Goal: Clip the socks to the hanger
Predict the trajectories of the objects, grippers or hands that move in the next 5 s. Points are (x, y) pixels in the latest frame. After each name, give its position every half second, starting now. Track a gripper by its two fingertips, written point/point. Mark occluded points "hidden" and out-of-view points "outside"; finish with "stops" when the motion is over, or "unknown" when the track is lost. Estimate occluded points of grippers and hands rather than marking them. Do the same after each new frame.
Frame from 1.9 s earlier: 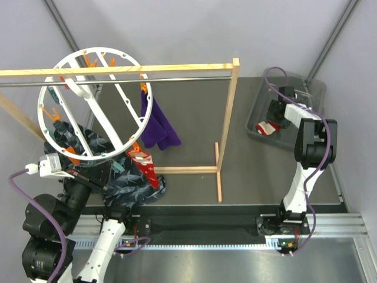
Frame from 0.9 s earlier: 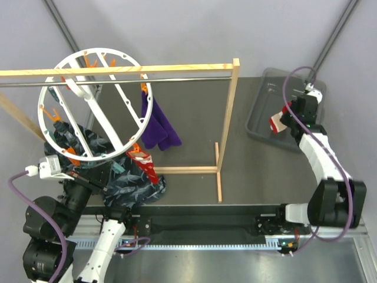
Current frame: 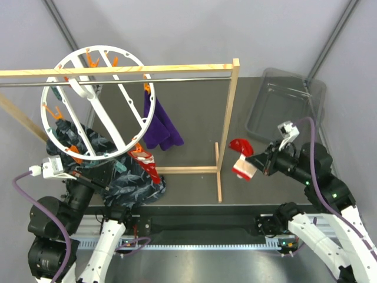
red and white Christmas sock: (243, 159) (218, 187) (172, 190) (151, 187) (142, 182) (136, 180) (137, 178) (140, 176) (138, 175) (136, 174) (135, 173)
white round clip hanger: (98, 103) (98, 103) (100, 104) (103, 105) (106, 107) (108, 107) (109, 108) (110, 110) stops
robot's right gripper: (247, 157)/(247, 157) (219, 185)/(219, 184) (173, 185)/(173, 185) (150, 183)/(150, 183) (141, 170)/(141, 170) (135, 172)/(135, 172) (141, 170)/(141, 170) (142, 168)/(142, 168) (140, 165)/(140, 165) (136, 163)/(136, 163) (135, 164)/(136, 164)

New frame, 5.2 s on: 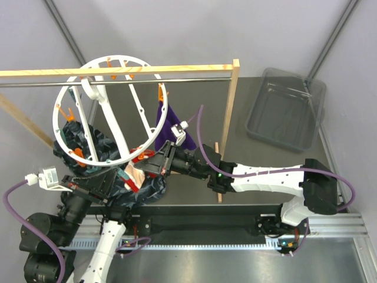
red and white Christmas sock: (135, 173) (133, 173) (125, 176) (134, 164) (152, 146) (137, 163) (134, 160) (122, 167) (133, 157) (129, 165) (128, 163)
white round clip hanger: (110, 111) (109, 115) (109, 112) (108, 100) (106, 83) (97, 104) (98, 102) (99, 96) stops
wooden rack with metal rod: (130, 106) (130, 106) (130, 106) (127, 103) (124, 97) stops
robot's left gripper: (114, 167)/(115, 167) (112, 171)/(123, 172) (115, 173)/(127, 175) (140, 169)/(152, 173) (156, 157)/(167, 161) (153, 155)/(160, 169) (147, 171)/(151, 196) (163, 139)/(162, 159) (212, 158)/(214, 175) (203, 158)/(217, 173) (203, 172)/(220, 191)
robot's right gripper: (135, 164)/(136, 164) (133, 162)/(133, 162) (132, 168)/(139, 169) (152, 174)/(168, 165) (186, 171)/(201, 156) (195, 171)/(212, 157) (202, 168)/(220, 156) (212, 160)/(231, 150) (221, 161)/(242, 154) (230, 165)/(250, 163) (225, 170)/(244, 168)

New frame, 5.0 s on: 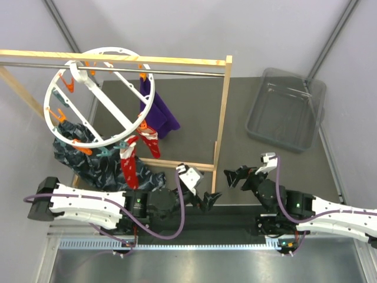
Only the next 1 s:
red and white Christmas sock: (128, 163) (120, 171) (118, 173)
robot's left gripper: (203, 173)/(219, 192) (191, 186)/(205, 203) (183, 191)/(193, 206)
robot's right gripper: (225, 169)/(244, 168) (222, 172)/(240, 171) (224, 173)/(236, 170)

